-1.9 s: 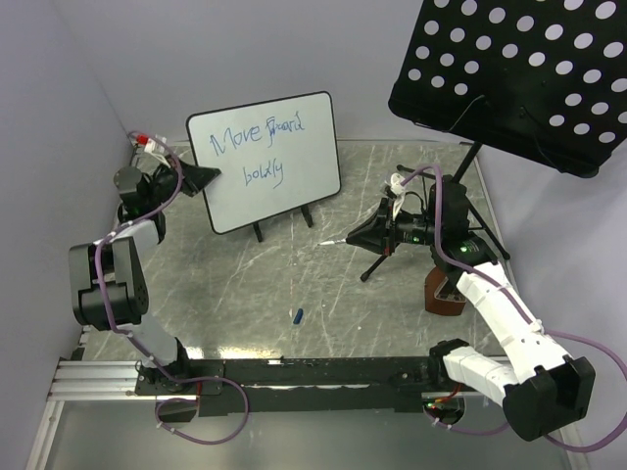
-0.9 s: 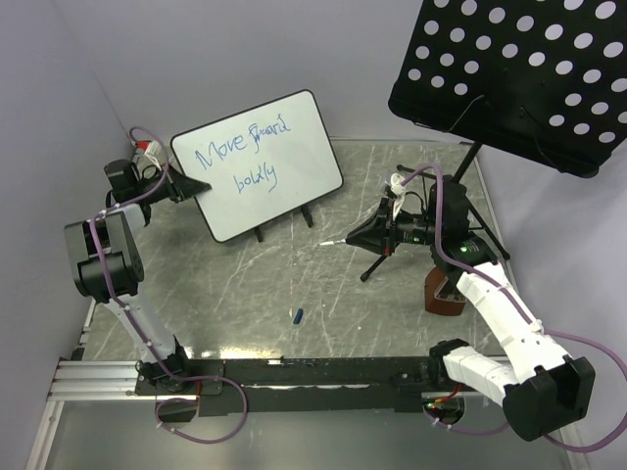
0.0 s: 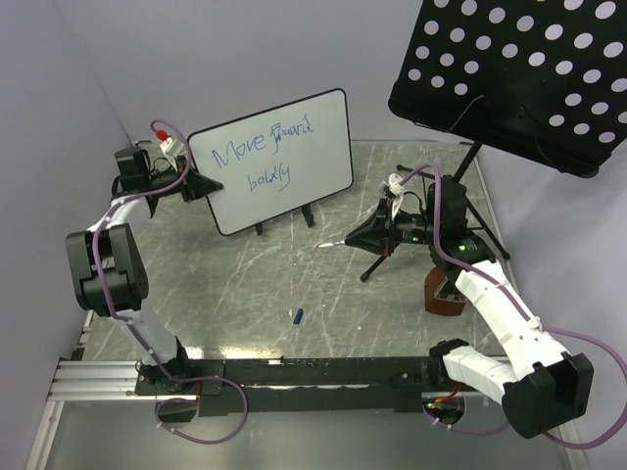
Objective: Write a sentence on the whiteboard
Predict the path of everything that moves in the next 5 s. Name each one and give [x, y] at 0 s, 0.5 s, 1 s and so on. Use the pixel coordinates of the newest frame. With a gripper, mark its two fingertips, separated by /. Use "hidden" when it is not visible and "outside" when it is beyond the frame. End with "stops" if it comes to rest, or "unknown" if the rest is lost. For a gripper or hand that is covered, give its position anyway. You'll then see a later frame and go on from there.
whiteboard with blue writing: [276, 162] [265, 163] [261, 164] [264, 162] [261, 154] [267, 158] [267, 161] [263, 165] [259, 168] [257, 169] [256, 164]
robot's left gripper: [221, 185]/[221, 186] [212, 190]/[212, 190] [211, 189]/[211, 189] [216, 181]/[216, 181] [217, 172]/[217, 172] [230, 168]/[230, 168] [217, 171]/[218, 171] [214, 179]/[215, 179] [211, 192]/[212, 192] [207, 199]/[208, 199] [204, 184]/[205, 185]

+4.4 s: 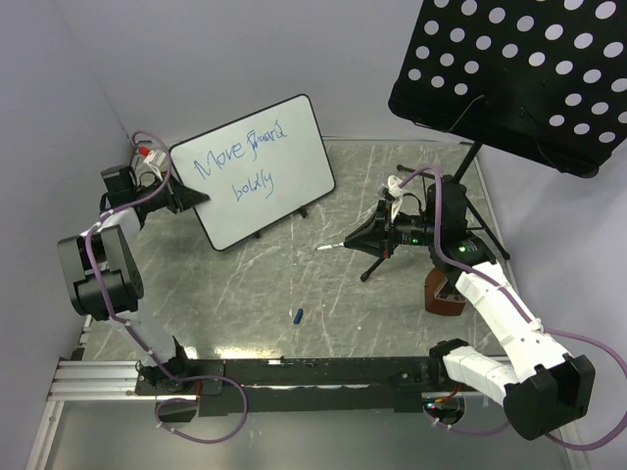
robot's left gripper: [208, 198]/[208, 198] [205, 185]/[205, 185] [204, 185]/[204, 185] [204, 197]/[204, 197] [200, 202]/[205, 203] [195, 197]/[207, 200] [187, 194]/[204, 197] [164, 204]/[187, 201] [244, 239]/[266, 241] [281, 312]/[314, 316] [291, 316]/[303, 318]

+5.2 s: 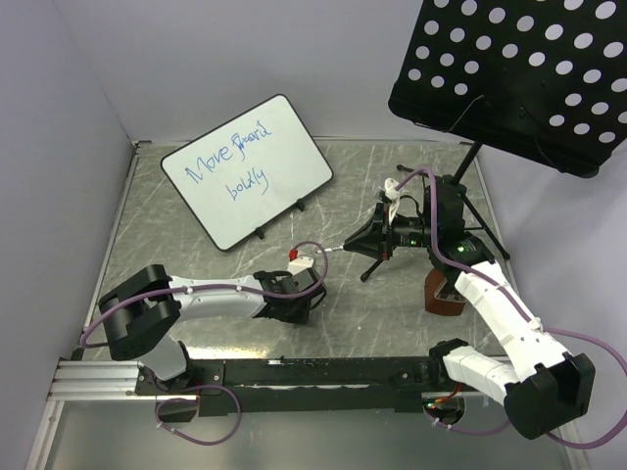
white marker pen: [341, 248] [343, 246] [346, 244] [345, 247] [338, 256] [331, 264] stops
blue marker cap: hidden hidden hidden hidden hidden [300, 271] [304, 274] [305, 273] [305, 274] [308, 276] [312, 278]
robot's left gripper: [294, 315]/[304, 317] [300, 315]/[300, 316] [289, 312]/[290, 312] [281, 263]/[281, 263] [293, 269]/[293, 269] [299, 272]/[299, 272] [303, 275]/[303, 275] [302, 274]/[303, 274] [303, 274]/[303, 275] [309, 277]/[309, 277] [313, 277]/[313, 278]
robot's right gripper: [344, 244]/[345, 242] [346, 242]/[347, 240] [348, 238]/[348, 237] [348, 241]/[348, 240] [336, 256]/[336, 255] [332, 260]/[332, 258] [332, 260]/[333, 258] [332, 259]/[333, 258] [332, 260]/[333, 258] [329, 263]/[329, 262] [326, 264]/[326, 262]

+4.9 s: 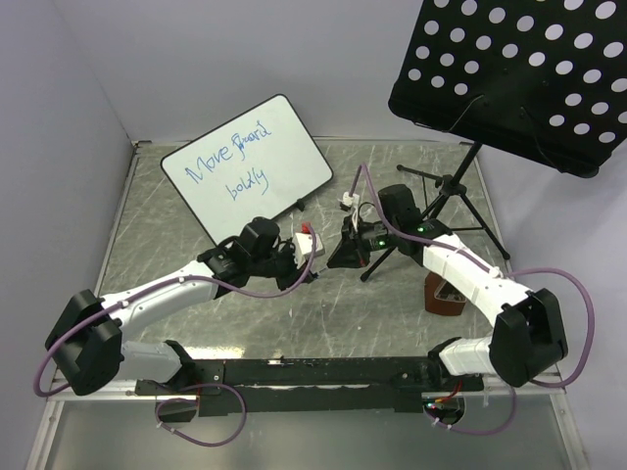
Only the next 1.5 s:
white marker pen: [329, 265] [325, 268] [317, 272] [308, 273]
blue marker cap: [312, 277] [312, 283] [307, 292] [299, 296]
robot's left gripper: [313, 277]/[313, 278] [314, 283]/[314, 283] [306, 298]/[306, 298] [295, 296]/[300, 297]
robot's right gripper: [326, 264]/[327, 262] [321, 266]/[322, 262] [327, 260]/[337, 238] [339, 252]/[350, 228]

